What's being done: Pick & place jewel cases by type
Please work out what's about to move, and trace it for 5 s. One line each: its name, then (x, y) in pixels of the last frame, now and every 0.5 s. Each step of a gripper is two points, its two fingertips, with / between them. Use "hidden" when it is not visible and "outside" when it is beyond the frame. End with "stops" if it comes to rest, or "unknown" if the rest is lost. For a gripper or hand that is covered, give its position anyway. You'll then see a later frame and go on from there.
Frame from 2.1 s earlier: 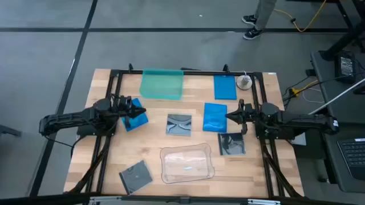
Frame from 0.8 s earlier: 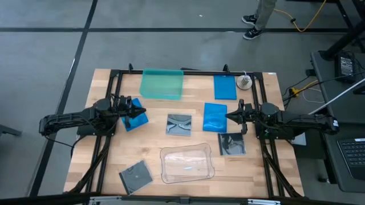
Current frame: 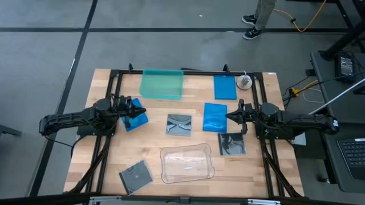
robot's left gripper: (147, 110)/(147, 111) (147, 110)/(147, 111) (147, 110)/(147, 111) (146, 108)/(146, 108) (146, 106)/(146, 106) (145, 103)/(145, 103) (145, 102)/(145, 103) (139, 91)/(139, 91) (149, 75)/(149, 76) (178, 94)/(178, 94) (173, 109)/(176, 112)
robot's right gripper: (225, 116)/(225, 115) (225, 116)/(225, 115) (225, 114)/(225, 114) (225, 113)/(225, 113) (225, 112)/(225, 112) (226, 110)/(226, 110) (226, 109)/(226, 108) (229, 102)/(229, 101) (228, 84)/(228, 84) (217, 97)/(217, 96) (212, 104)/(213, 101)

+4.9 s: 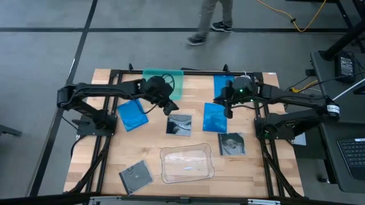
black CD jewel case: (179, 125) (179, 125) (179, 125) (179, 125) (182, 125) (184, 124) (185, 121) (188, 120) (184, 119) (184, 118) (183, 102)
robot's left gripper: (177, 107)/(178, 109) (163, 122)/(167, 124) (160, 124)/(165, 125) (162, 124)/(167, 125) (171, 125)/(175, 126) (173, 123)/(177, 124) (176, 118)/(179, 118) (180, 118)/(183, 119) (178, 118)/(181, 119) (178, 118)/(179, 118) (177, 102)/(177, 102)
robot's right gripper: (213, 103)/(213, 100) (208, 111)/(208, 110) (201, 124)/(201, 123) (198, 127)/(198, 127) (196, 127)/(196, 127) (196, 125)/(196, 125) (196, 125)/(196, 125) (196, 124)/(196, 124) (195, 123)/(195, 122) (197, 122)/(197, 122) (205, 90)/(205, 90)

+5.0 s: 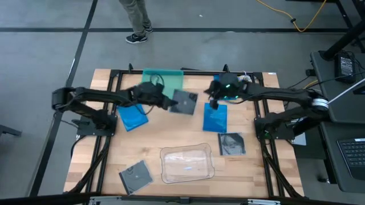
black CD jewel case: (183, 102) (165, 75) (154, 68) (160, 66) (164, 70) (163, 76) (164, 86) (165, 94) (165, 97) (164, 95) (169, 91)
robot's left gripper: (177, 102)/(177, 102) (157, 78)/(157, 79) (145, 71)/(145, 72) (149, 68)/(150, 69) (152, 70)/(153, 71) (149, 77)/(150, 77) (151, 88)/(151, 88) (153, 97)/(153, 97) (152, 98)/(152, 99) (153, 97)/(153, 99) (157, 94)/(157, 95)
robot's right gripper: (205, 90)/(205, 90) (217, 76)/(217, 76) (217, 76)/(217, 76) (219, 82)/(218, 82) (223, 78)/(223, 78) (221, 77)/(221, 77) (221, 78)/(221, 78) (221, 78)/(221, 78) (221, 78)/(221, 78) (220, 80)/(220, 80) (219, 83)/(219, 83)

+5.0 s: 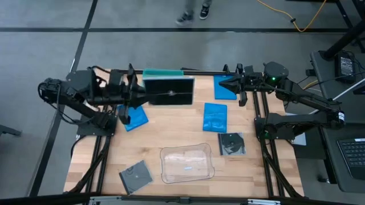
black CD jewel case: (169, 91) (179, 93) (185, 99) (187, 112) (189, 124) (186, 134) (183, 137) (185, 136) (186, 135) (188, 135) (193, 144)
robot's left gripper: (157, 94)/(157, 95) (167, 96)/(168, 96) (174, 101)/(174, 101) (174, 98)/(174, 98) (180, 113)/(180, 113) (176, 135)/(176, 135) (174, 139)/(174, 140) (176, 136)/(176, 137) (176, 135)/(176, 136) (157, 138)/(159, 142) (144, 115)/(146, 119)
robot's right gripper: (219, 83)/(219, 83) (218, 92)/(218, 92) (218, 104)/(218, 103) (218, 104)/(218, 103) (218, 104)/(218, 103) (216, 107)/(216, 106) (203, 120)/(199, 113) (191, 129)/(187, 123) (188, 129)/(187, 127) (190, 128)/(189, 127) (198, 139)/(197, 138)

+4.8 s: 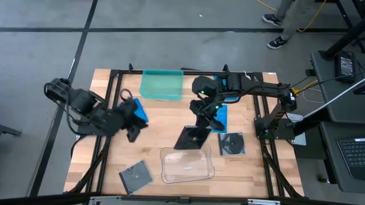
black CD jewel case: (193, 138) (193, 154) (188, 165) (188, 167) (186, 168) (187, 168) (188, 168) (189, 169) (190, 167) stops
robot's left gripper: (146, 122)/(148, 125) (144, 113)/(146, 117) (144, 113)/(146, 117) (146, 115)/(147, 119) (147, 116)/(149, 120) (148, 113)/(150, 117) (148, 112)/(150, 117) (148, 112)/(150, 116) (148, 111)/(150, 116) (151, 114)/(153, 118) (150, 120)/(151, 124)
robot's right gripper: (197, 133)/(196, 132) (194, 149)/(193, 148) (188, 161)/(187, 160) (187, 163)/(186, 162) (185, 164)/(185, 163) (186, 167)/(186, 165) (187, 167)/(186, 165) (188, 165)/(187, 162) (190, 162)/(189, 157) (187, 149)/(186, 143) (186, 128)/(186, 122)

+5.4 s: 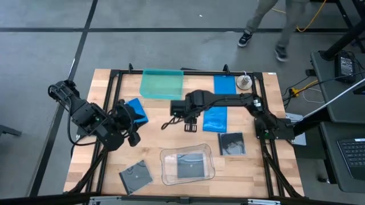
blue plastic disc case: (215, 117) (215, 117) (215, 117) (215, 117) (214, 118) (210, 118) (205, 118) (201, 118) (191, 118) (184, 119) (181, 119)
robot's left gripper: (145, 117)/(147, 121) (144, 102)/(147, 105) (146, 84)/(149, 86) (157, 86)/(159, 88) (161, 82)/(164, 85) (166, 99)/(168, 101) (167, 107)/(169, 109) (168, 106)/(170, 108) (169, 114)/(171, 115) (169, 118)/(174, 120) (170, 120)/(176, 121)
robot's right gripper: (190, 117)/(190, 111) (207, 109)/(209, 104) (227, 112)/(228, 111) (230, 110)/(230, 110) (232, 116)/(232, 116) (221, 117)/(221, 117) (220, 119)/(220, 118) (213, 119)/(213, 119) (203, 119)/(203, 119) (196, 119)/(196, 119) (195, 119)/(195, 119)

